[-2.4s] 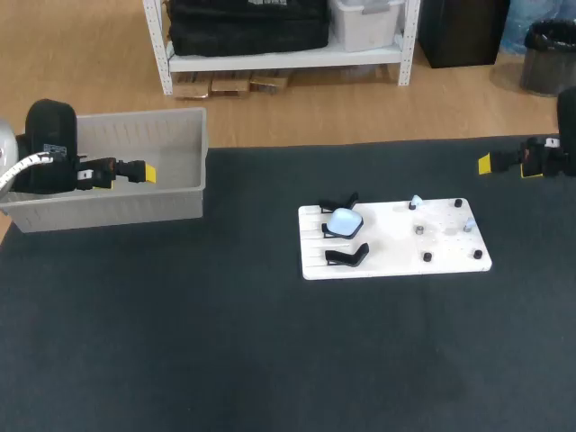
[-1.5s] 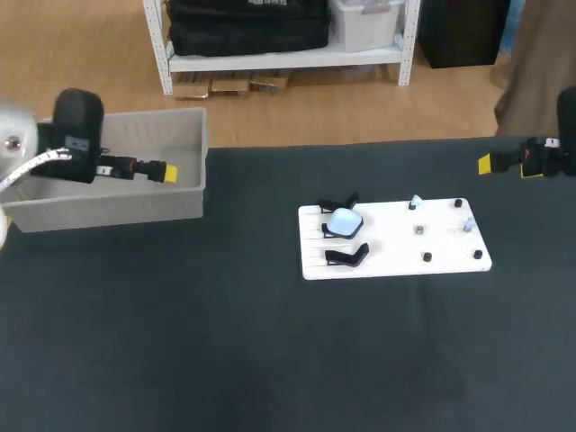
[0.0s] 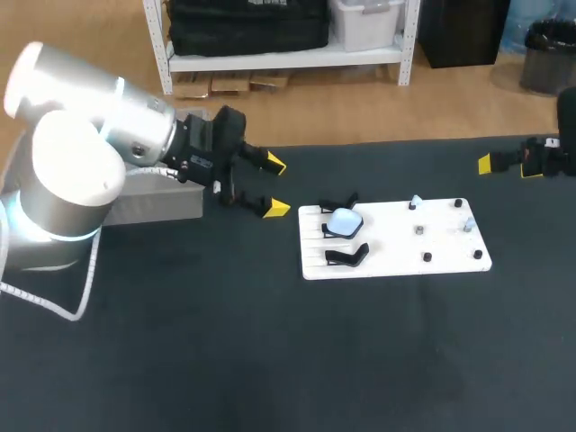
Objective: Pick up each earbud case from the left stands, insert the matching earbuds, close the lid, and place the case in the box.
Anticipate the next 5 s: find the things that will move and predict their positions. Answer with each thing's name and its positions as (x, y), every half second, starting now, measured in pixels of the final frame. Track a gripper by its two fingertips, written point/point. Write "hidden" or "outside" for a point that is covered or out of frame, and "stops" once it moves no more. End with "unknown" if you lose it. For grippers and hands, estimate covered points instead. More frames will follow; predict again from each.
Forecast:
light blue earbud case: (344, 222) (344, 222) (344, 222) (344, 222) (344, 222) (344, 222) (344, 222) (345, 222) (343, 210) (340, 195) (338, 195)
robot's left gripper: (282, 170)/(285, 207) (303, 189)/(303, 229) (309, 205)/(310, 230) (319, 211)/(318, 228) (328, 212)/(327, 228) (333, 214)/(332, 229) (337, 216)/(337, 230) (341, 218)/(340, 231) (341, 219)/(341, 228) (338, 193)/(337, 203) (336, 195)/(336, 205)

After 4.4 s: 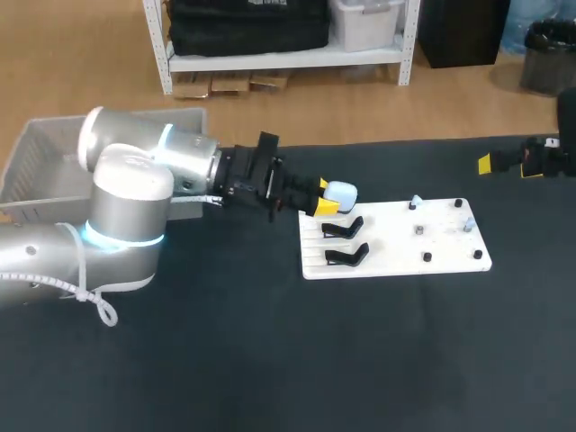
light blue earbud case: (340, 195) (339, 195) (341, 196) (357, 201) (368, 204) (374, 208) (374, 212) (369, 215) (365, 216) stops
robot's left gripper: (338, 197)/(337, 206) (336, 195)/(336, 205) (336, 195)/(336, 205) (357, 202)/(357, 213) (368, 204)/(368, 215) (374, 207)/(374, 218) (375, 212)/(375, 223) (369, 215)/(369, 225) (363, 217)/(363, 228) stops
robot's right gripper: (482, 171)/(522, 174) (482, 171)/(522, 174) (482, 171)/(522, 174) (481, 175)/(521, 176) (460, 195)/(496, 182) (428, 214)/(465, 201) (408, 219)/(445, 205) (390, 231)/(428, 213) (381, 233)/(420, 216) (371, 233)/(411, 218) (370, 230)/(411, 217)

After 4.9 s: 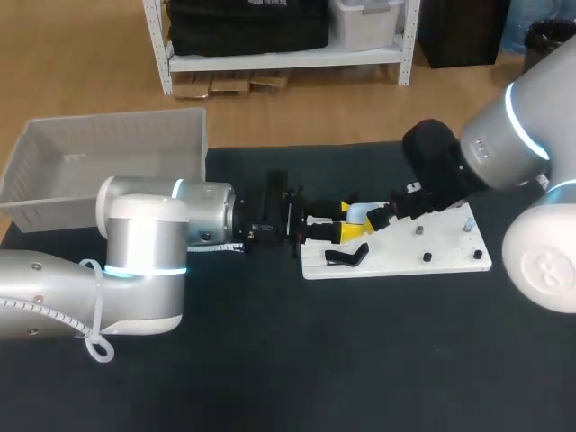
robot's right gripper: (370, 230)/(410, 217) (372, 228)/(412, 217) (372, 227)/(414, 217) (370, 221)/(411, 211) (373, 204)/(414, 193) (418, 201)/(463, 182) (453, 226)/(493, 209) (462, 234)/(491, 221) (458, 233)/(486, 223) (463, 232)/(481, 225) (467, 231)/(480, 226)

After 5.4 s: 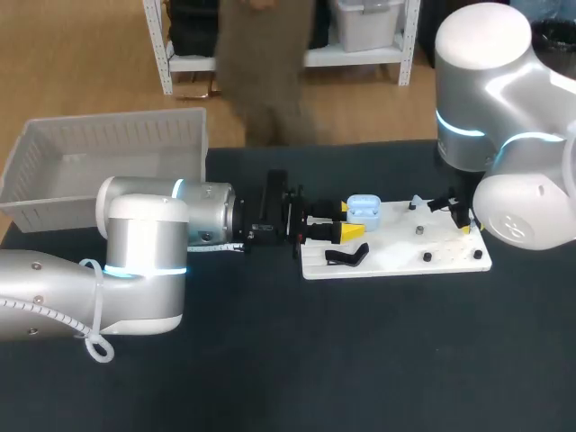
light blue earbud: (470, 223) (460, 208) (449, 193) (418, 186) (403, 193) (395, 193) (382, 190) (369, 188) (368, 191) (373, 196) (373, 195)
robot's right gripper: (469, 231)/(478, 228) (469, 222)/(478, 219) (453, 201)/(462, 197) (411, 190)/(421, 185) (399, 202)/(409, 197) (372, 203)/(382, 201) (369, 203)/(380, 203) (363, 198)/(374, 199) (369, 201)/(379, 203) (373, 202)/(383, 204) (373, 201)/(383, 204)

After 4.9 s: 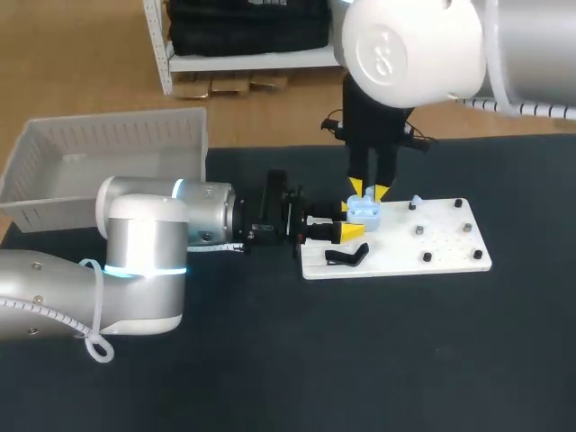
light blue earbud: (371, 193) (381, 203) (376, 203) (372, 203) (368, 203) (368, 205) (369, 207) (369, 208) stops
robot's right gripper: (368, 198)/(379, 201) (379, 207)/(389, 211) (376, 208)/(386, 211) (369, 207)/(378, 211) (366, 206)/(375, 210) (366, 209)/(375, 212) (367, 210)/(376, 214) (368, 214)/(377, 217) (359, 210)/(378, 218) (384, 181)/(403, 187) (408, 175)/(428, 180)

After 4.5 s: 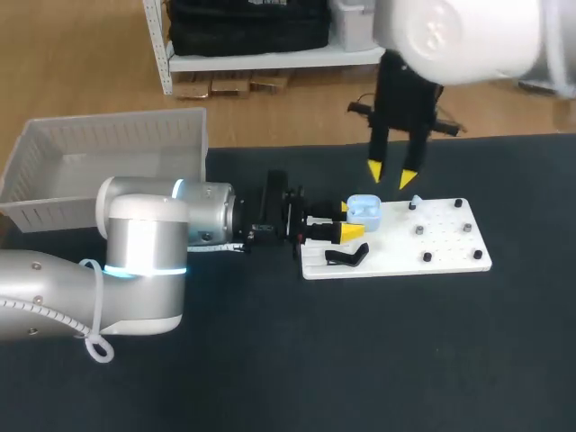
light blue earbud: (416, 201) (416, 201) (416, 201) (416, 201) (416, 201) (416, 200) (417, 194) (417, 189) (420, 166) (408, 149) (389, 158)
robot's right gripper: (384, 181)/(403, 187) (408, 175)/(428, 180) (409, 190)/(430, 192) (409, 198)/(429, 200) (411, 199)/(431, 202) (412, 206)/(428, 208) (413, 205)/(424, 206) (414, 200)/(423, 201) (424, 168)/(434, 169) (404, 153)/(415, 153) (387, 162)/(398, 162)

